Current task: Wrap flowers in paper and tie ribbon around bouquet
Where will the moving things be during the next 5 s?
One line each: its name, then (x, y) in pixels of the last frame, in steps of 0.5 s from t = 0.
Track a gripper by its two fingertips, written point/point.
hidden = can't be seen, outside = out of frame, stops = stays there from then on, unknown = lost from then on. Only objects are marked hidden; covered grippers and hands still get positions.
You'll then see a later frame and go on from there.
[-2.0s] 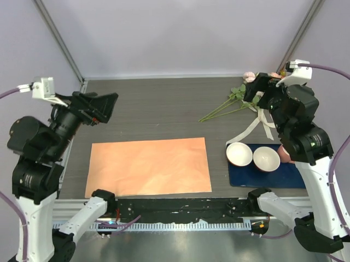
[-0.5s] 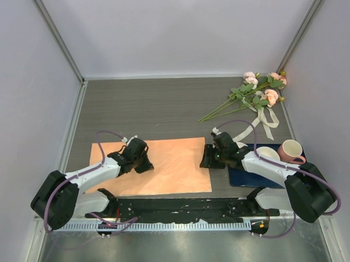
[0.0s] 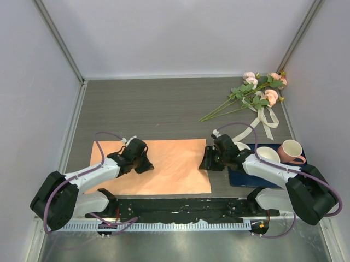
orange and tan wrapping paper: (149, 167) (149, 166) (149, 165) (149, 164) (158, 157) (159, 153) (147, 155) (144, 152) (153, 143) (154, 141) (159, 140)
robot's left gripper: (152, 167)/(152, 167) (153, 167)/(153, 167) (153, 167)/(153, 167) (149, 167)/(161, 159) (154, 172)/(157, 155) (156, 170)/(155, 152) (150, 154)/(150, 154) (150, 112)/(150, 112) (164, 100)/(168, 101) (141, 112)/(160, 109) (150, 148)/(164, 140)
robot's right gripper: (200, 168)/(206, 168) (191, 166)/(201, 170) (189, 163)/(196, 167) (188, 161)/(188, 161) (186, 130)/(186, 130) (189, 124)/(189, 124) (187, 127)/(188, 133) (193, 148)/(208, 148) (199, 139)/(217, 137) (205, 119)/(224, 117) (199, 113)/(215, 111)

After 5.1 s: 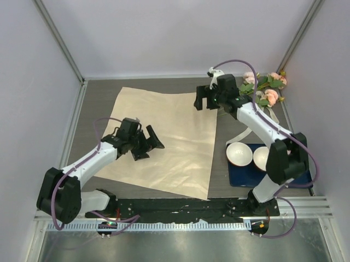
orange and tan wrapping paper: (160, 140) (160, 140) (161, 140) (159, 137) (155, 133) (155, 133) (154, 134) (152, 135) (149, 134) (145, 137) (145, 136)
robot's left gripper: (149, 155)/(163, 146) (125, 172)/(137, 156) (123, 192)/(130, 173) (117, 168)/(116, 149) (103, 133)/(111, 116) (135, 158)/(146, 144) (131, 172)/(141, 156) (127, 174)/(138, 158) (127, 160)/(139, 145) (133, 157)/(144, 143) (136, 164)/(146, 150)
robot's right gripper: (195, 105)/(211, 102) (187, 123)/(203, 120) (181, 143)/(197, 139) (188, 145)/(204, 142) (210, 125)/(225, 132) (205, 125)/(217, 132) (200, 141)/(200, 141) (195, 146)/(195, 146) (189, 144)/(189, 144) (188, 151)/(188, 151) (191, 148)/(191, 148)

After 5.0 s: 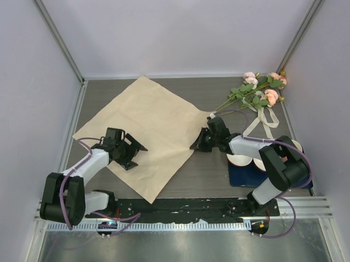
peach rose stem with bud: (250, 105) (251, 105) (251, 105) (254, 75) (216, 70) (148, 104) (146, 112) stops
robot's left gripper: (137, 164)/(146, 150) (138, 163)/(148, 149) (144, 148)/(154, 138) (133, 155)/(145, 143) (123, 168)/(133, 158) (123, 173)/(132, 163) (123, 175)/(132, 165) (123, 175)/(132, 165) (129, 166)/(141, 156) (136, 156)/(148, 147) (137, 157)/(149, 148)
robot's right gripper: (192, 148)/(192, 148) (227, 110)/(237, 120) (234, 109)/(237, 114) (246, 104)/(246, 104) (199, 70)/(199, 70) (151, 121)/(151, 121) (143, 122)/(143, 122) (142, 125)/(144, 125) (170, 102)/(182, 104) (232, 94)/(237, 98) (222, 95)/(227, 99)

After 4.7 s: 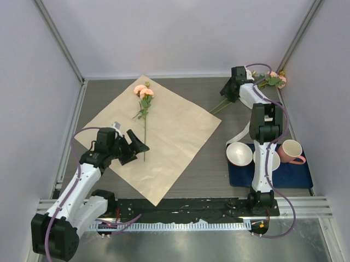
pale pink rose stem: (233, 92) (232, 91) (234, 82) (191, 47) (152, 106) (150, 114) (151, 114) (153, 115) stops
long leafy peach rose stem: (253, 92) (253, 92) (253, 92) (253, 92) (253, 92) (253, 92) (253, 92) (253, 92) (253, 92) (253, 89) (238, 86)
robot's left gripper: (137, 157)/(148, 148) (137, 157)/(148, 148) (135, 157)/(146, 148) (128, 164)/(139, 153) (129, 169)/(139, 158) (133, 166)/(139, 160) (138, 162)/(143, 158) (138, 160)/(145, 155) (141, 156)/(148, 151) stops
robot's right gripper: (223, 95)/(229, 99) (222, 97)/(225, 100) (228, 88)/(228, 88) (191, 61)/(191, 61) (153, 114)/(154, 115) (150, 122)/(150, 122) (151, 127)/(152, 127) (164, 110)/(177, 111) (234, 95)/(244, 100) (234, 103)/(235, 104) (246, 75)/(246, 75)

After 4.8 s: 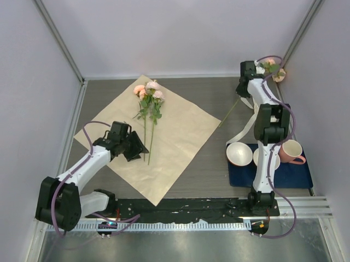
long leafy peach rose stem: (254, 86) (205, 87) (157, 89) (139, 100) (135, 110) (137, 109) (137, 107) (135, 106) (132, 108) stops
robot's left gripper: (141, 156)/(148, 151) (143, 155)/(146, 152) (147, 156)/(149, 154) (133, 155)/(138, 150) (125, 163)/(129, 159) (125, 164)/(129, 159) (125, 165)/(129, 160) (125, 168)/(133, 158) (130, 149)/(139, 139) (137, 152)/(144, 143) (159, 169)/(159, 168)
robot's right gripper: (242, 95)/(242, 95) (206, 58)/(206, 58) (156, 104)/(156, 104) (141, 115)/(141, 115) (137, 129)/(137, 129) (140, 128)/(140, 128) (138, 124)/(138, 124) (136, 123)/(139, 123) (150, 122)/(165, 117) (168, 187)/(177, 172) (179, 179)/(188, 181)

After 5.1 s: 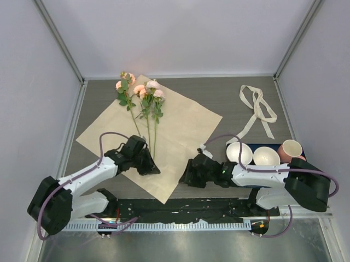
orange and tan wrapping paper: (150, 136) (150, 136) (150, 136) (150, 136) (150, 136) (150, 136) (150, 136) (149, 131) (150, 126) stops
robot's left gripper: (159, 171)/(159, 171) (157, 178)/(157, 178) (157, 177)/(157, 177) (157, 177)/(157, 177) (156, 178)/(156, 178) (155, 178)/(155, 178) (147, 171)/(149, 169) (137, 156)/(143, 154) (136, 162)/(142, 160) (141, 162)/(147, 160) (144, 157)/(148, 155)
robot's right gripper: (179, 181)/(188, 184) (170, 183)/(178, 189) (161, 182)/(169, 189) (165, 178)/(174, 185) (173, 170)/(181, 178) (164, 177)/(173, 184) (163, 183)/(165, 185) (159, 161)/(159, 161) (158, 141)/(158, 141) (158, 137)/(158, 137) (164, 139)/(164, 140)

